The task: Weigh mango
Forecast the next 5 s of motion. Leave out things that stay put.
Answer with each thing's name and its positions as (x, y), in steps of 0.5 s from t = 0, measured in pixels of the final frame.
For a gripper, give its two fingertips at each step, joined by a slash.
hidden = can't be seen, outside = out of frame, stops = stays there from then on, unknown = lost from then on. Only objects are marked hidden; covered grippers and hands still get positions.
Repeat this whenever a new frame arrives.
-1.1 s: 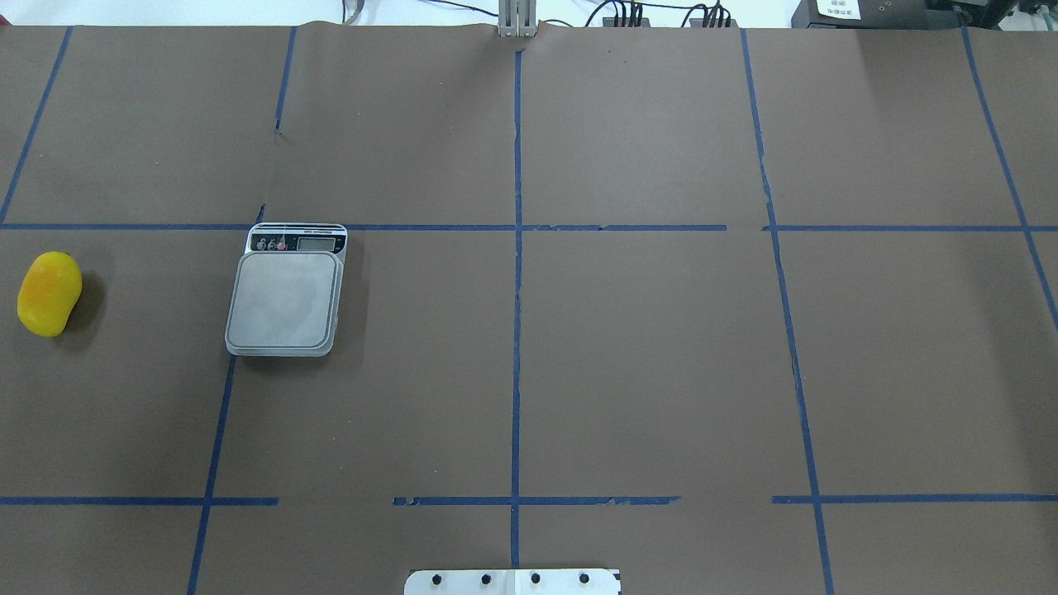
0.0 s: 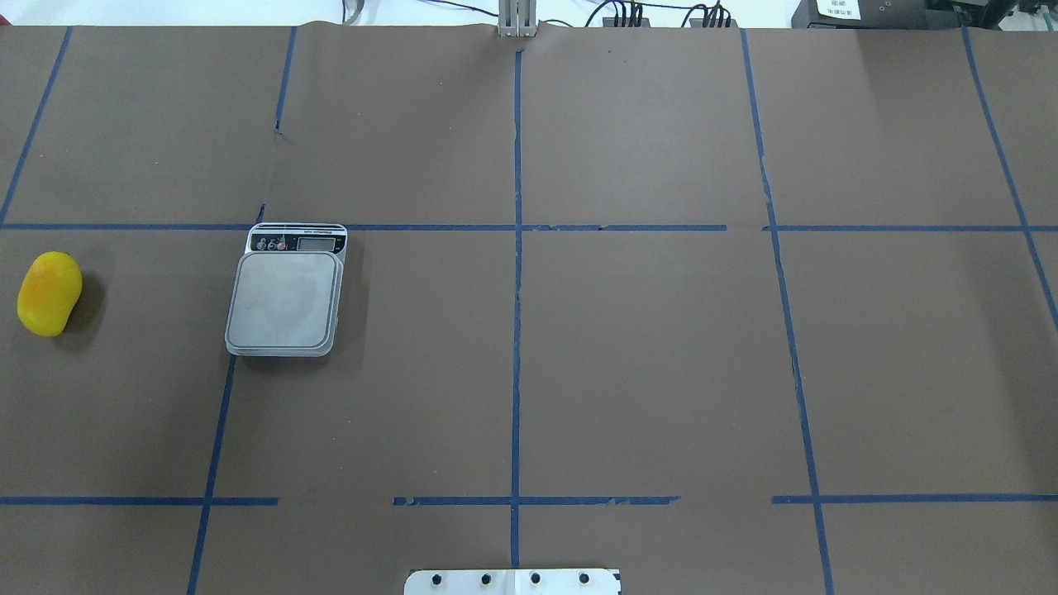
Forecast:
yellow mango: (50, 294) (50, 294) (50, 294) (50, 294) (50, 294) (55, 292) (94, 278) (179, 284) (263, 291) (268, 293) (273, 295)
black robot gripper: outside outside (53, 241)/(13, 238) (64, 259)/(21, 255) (77, 280)/(30, 275) (86, 289)/(37, 281) (124, 276)/(74, 268) (207, 281)/(159, 274) (289, 286)/(243, 279) (215, 254)/(167, 247) (140, 223)/(91, 215)

